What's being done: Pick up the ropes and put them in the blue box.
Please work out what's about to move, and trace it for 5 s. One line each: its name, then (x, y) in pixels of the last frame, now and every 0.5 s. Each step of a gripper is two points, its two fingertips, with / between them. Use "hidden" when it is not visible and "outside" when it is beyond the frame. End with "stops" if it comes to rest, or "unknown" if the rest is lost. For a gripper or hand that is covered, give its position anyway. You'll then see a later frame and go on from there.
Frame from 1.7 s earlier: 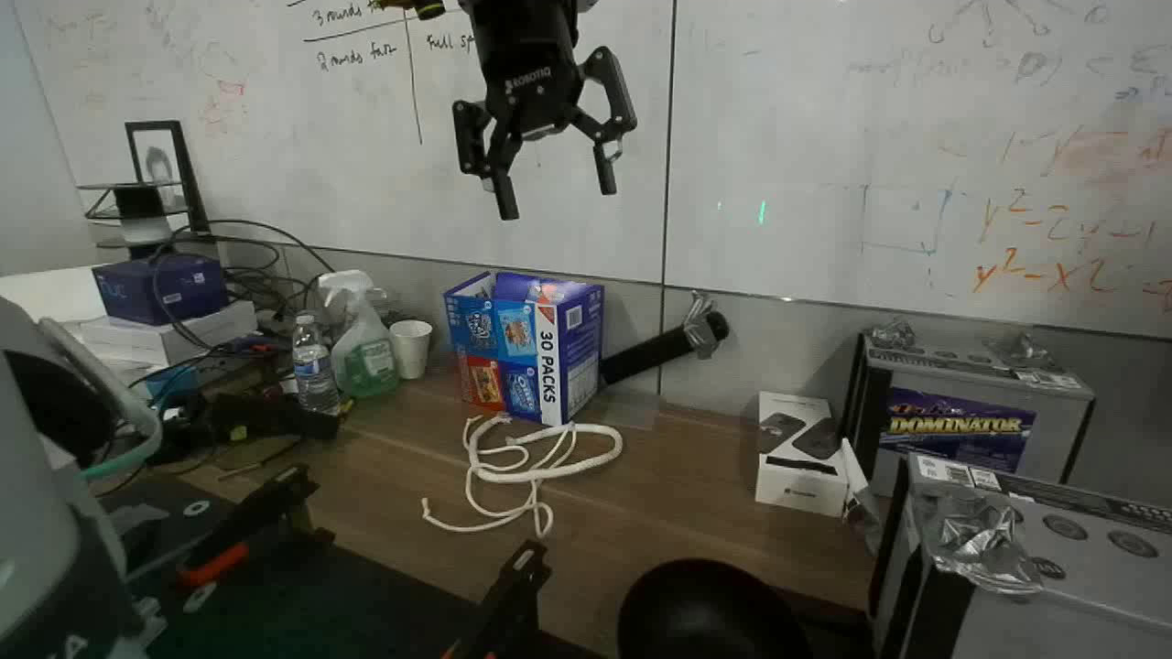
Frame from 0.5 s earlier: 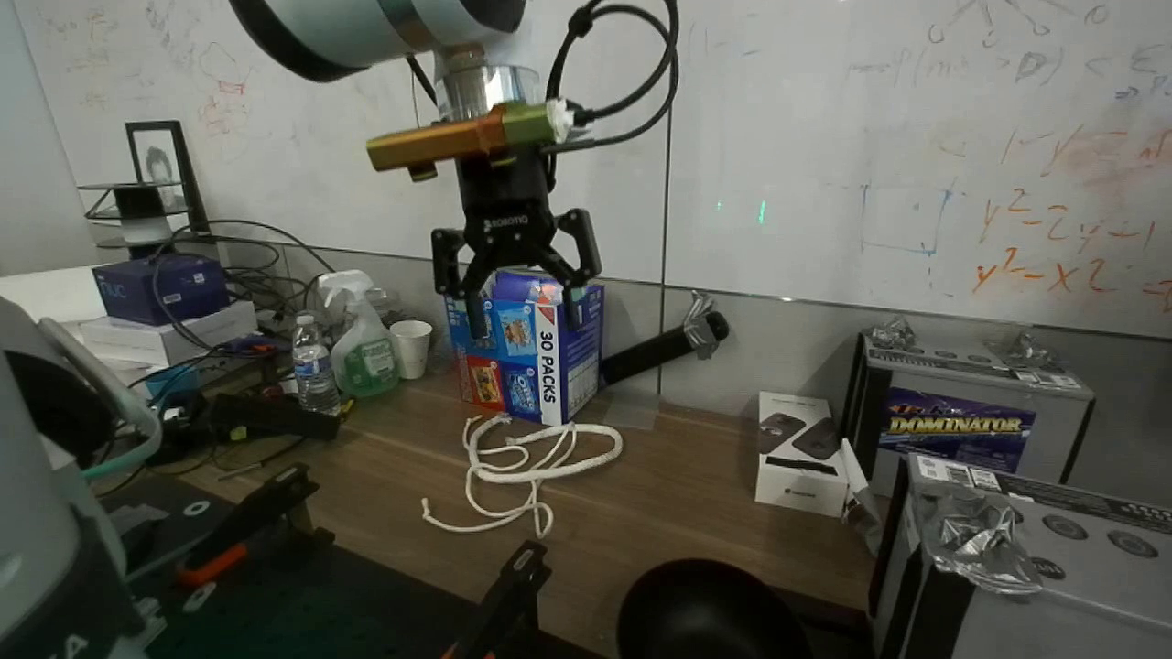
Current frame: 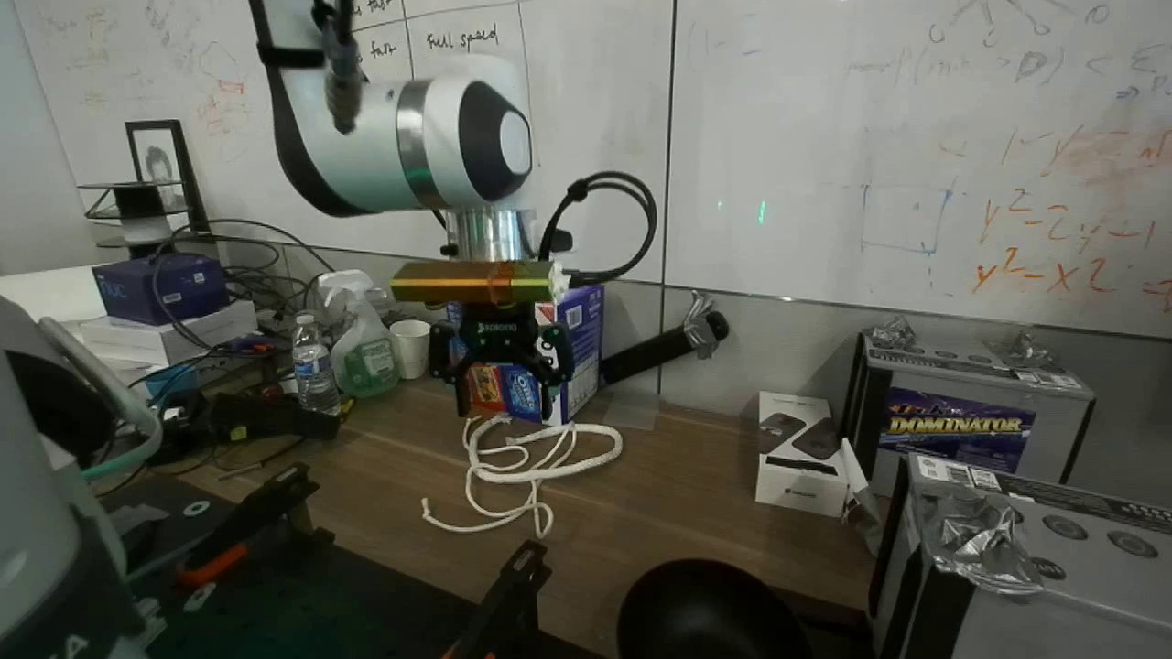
gripper: (543, 417)/(468, 415) (542, 454)/(476, 448) (562, 471)/(500, 463) (564, 490)/(504, 481) (559, 503)/(500, 494) (557, 496)/(498, 491) (558, 493)/(500, 494) (563, 491)/(505, 494) (568, 489)/(511, 492) (563, 491)/(520, 493) (547, 491)/(538, 492)

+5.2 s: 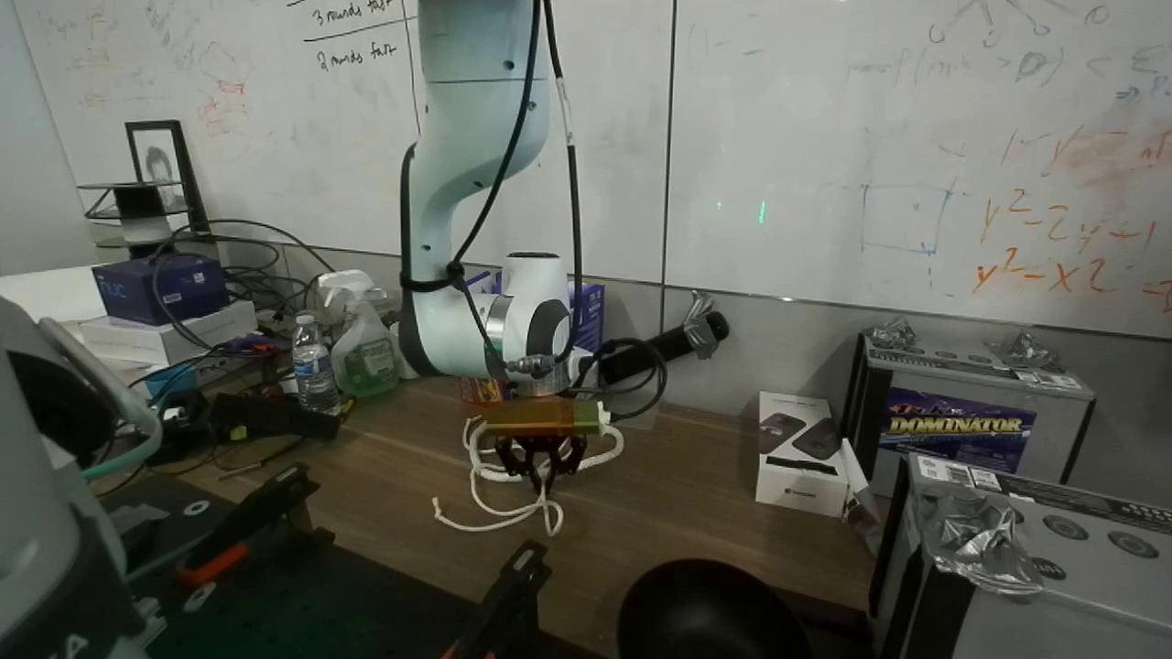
thin white rope: (513, 481) (511, 464) (526, 394) (520, 339) (502, 309) (492, 310) (490, 323) (493, 326) (496, 328) stops
gripper: (546, 491)/(539, 492) (546, 448)/(539, 448) (547, 330)/(539, 331) (530, 226)/(522, 227) (511, 184)/(504, 185) (504, 166)/(498, 167) (532, 195)/(526, 196) (547, 228)/(541, 228) (547, 226)/(541, 227) (545, 219)/(539, 219) (535, 244)/(528, 244)

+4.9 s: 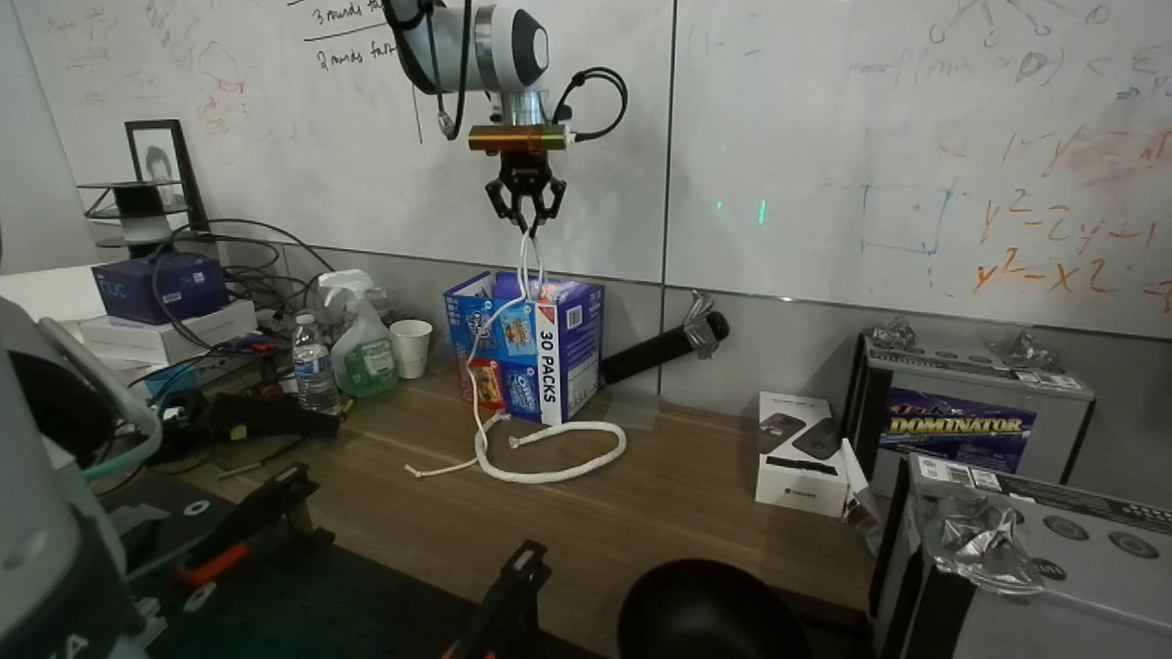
thin white rope: (496, 335) (494, 343) (494, 348) (489, 364) stops
gripper: (535, 240)/(529, 240) (535, 260)/(528, 260) (546, 270)/(540, 270) (564, 267)/(534, 267) (572, 243)/(520, 244) (563, 278)/(501, 278) (531, 364)/(465, 361) (498, 406)/(435, 405) (493, 422)/(436, 422) (498, 433)/(444, 433) (498, 444)/(445, 445)

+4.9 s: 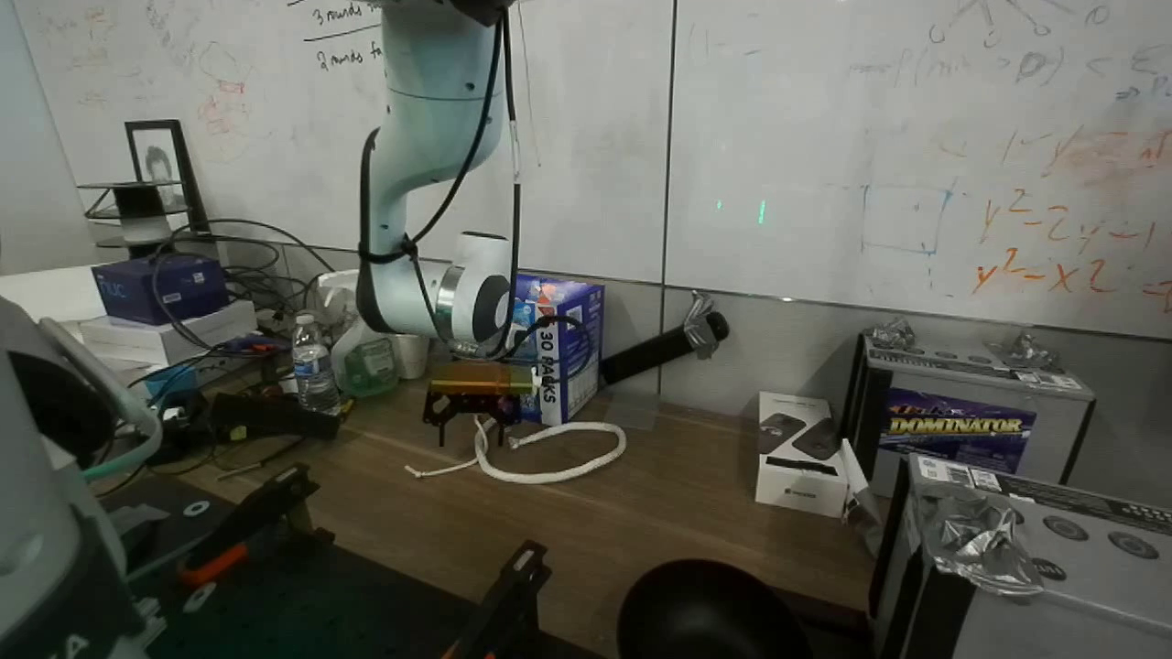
thin white rope: (489, 364) (489, 364) (489, 364) (489, 366) (487, 372) (490, 377) (505, 364) (517, 339) (517, 316) (518, 293) (519, 274)
thick white rope: (548, 452) (548, 452) (548, 452) (548, 452) (546, 452) (553, 450) (566, 426) (573, 394) (571, 374) (570, 354) (541, 391)
gripper: (498, 443)/(445, 444) (499, 447)/(447, 452) (501, 443)/(450, 450) (502, 444)/(457, 451) (485, 447)/(468, 450) (484, 448)/(478, 449) (526, 385)/(520, 387) (542, 292)/(537, 294) (546, 245)/(542, 248) (539, 226)/(535, 228) (542, 209)/(538, 212)

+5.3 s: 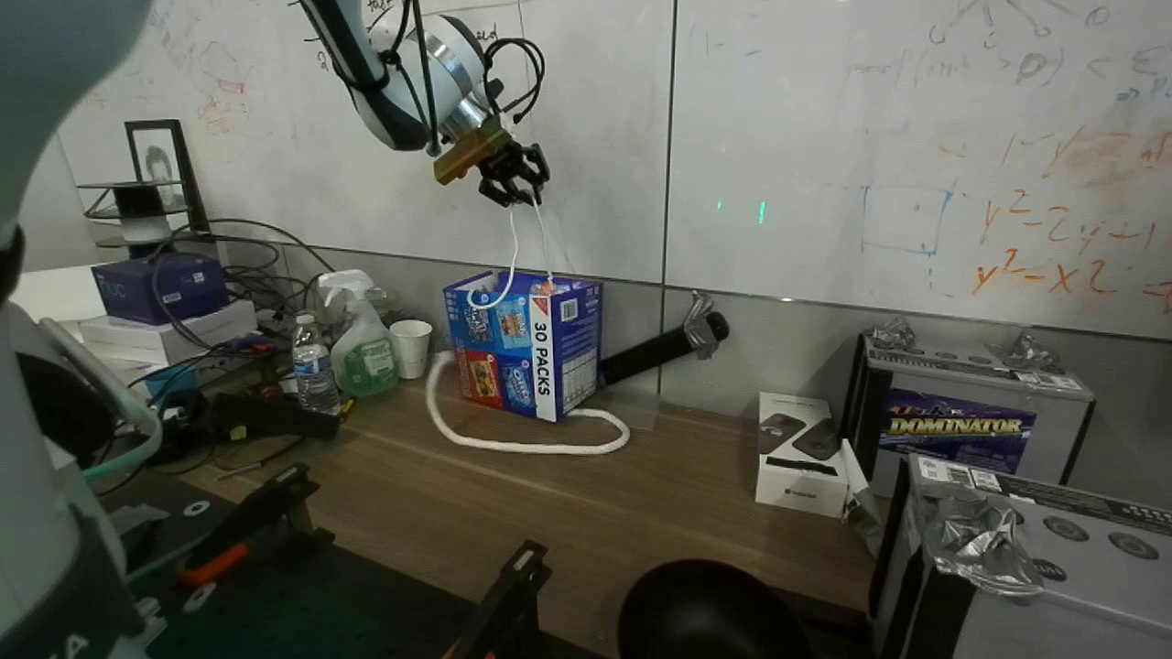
thin white rope: (520, 265) (519, 267) (521, 268) (525, 270) (526, 274) (524, 284) (520, 299) (516, 309) stops
gripper: (542, 203)/(538, 206) (543, 206)/(539, 209) (553, 211)/(549, 213) (562, 217)/(558, 219) (567, 223)/(563, 225) (562, 269)/(557, 270) (556, 305)/(545, 306) (568, 288)/(532, 292) (567, 246)/(524, 253) (575, 198)/(530, 211) (614, 200)/(564, 213)

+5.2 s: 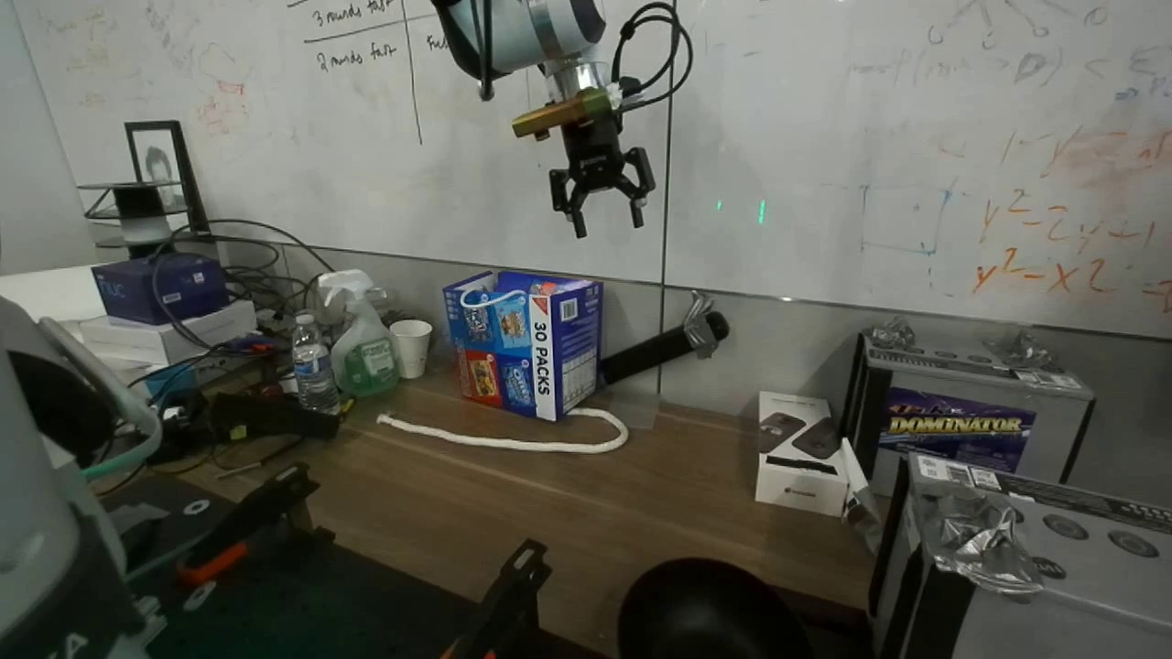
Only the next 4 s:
gripper: (640, 229)/(587, 240) (656, 310)/(600, 308) (633, 370)/(580, 360) (641, 407)/(590, 392) (642, 443)/(593, 426) (634, 452)/(588, 436) (637, 452)/(591, 437) (643, 456)/(597, 442) (645, 458)/(599, 445)

